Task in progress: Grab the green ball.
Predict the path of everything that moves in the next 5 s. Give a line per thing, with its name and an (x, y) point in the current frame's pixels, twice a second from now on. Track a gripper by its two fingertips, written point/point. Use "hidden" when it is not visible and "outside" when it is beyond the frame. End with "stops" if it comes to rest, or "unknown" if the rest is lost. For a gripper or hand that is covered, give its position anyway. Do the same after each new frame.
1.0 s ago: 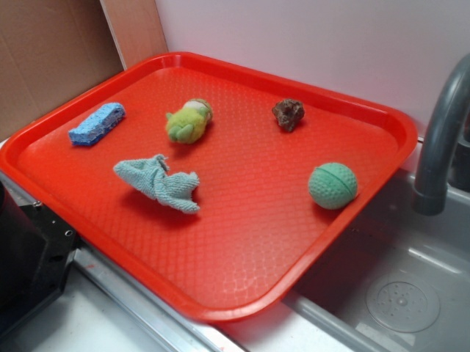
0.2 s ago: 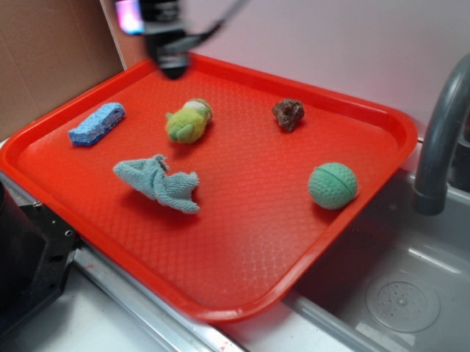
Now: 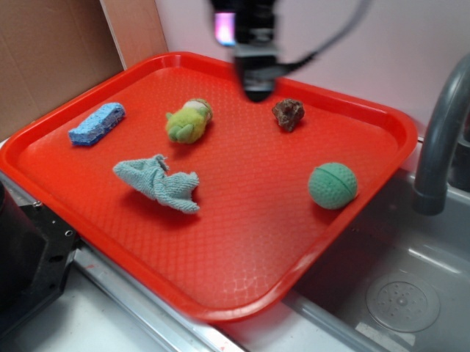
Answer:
green textured ball: (333, 186) (333, 186) (333, 186) (328, 191) (333, 186) (332, 188) (333, 188) (334, 186) (332, 185) (328, 191) (316, 207)
robot's right gripper: (245, 54)/(264, 95) (288, 60)/(301, 105) (336, 95)/(324, 149) (368, 155)/(328, 200) (345, 163)/(311, 202) (350, 149)/(315, 193) (351, 158)/(314, 198) (350, 167)/(323, 196) (344, 169)/(325, 189) (352, 164)/(319, 197) (334, 205)/(298, 244)

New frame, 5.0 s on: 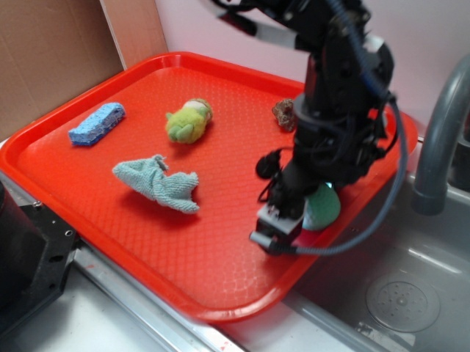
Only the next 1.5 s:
green textured ball: (316, 207) (312, 193) (283, 111) (202, 56)
robot's right gripper: (334, 205)/(298, 244) (337, 220)/(311, 247) (281, 134)/(274, 149) (193, 70)/(204, 82)

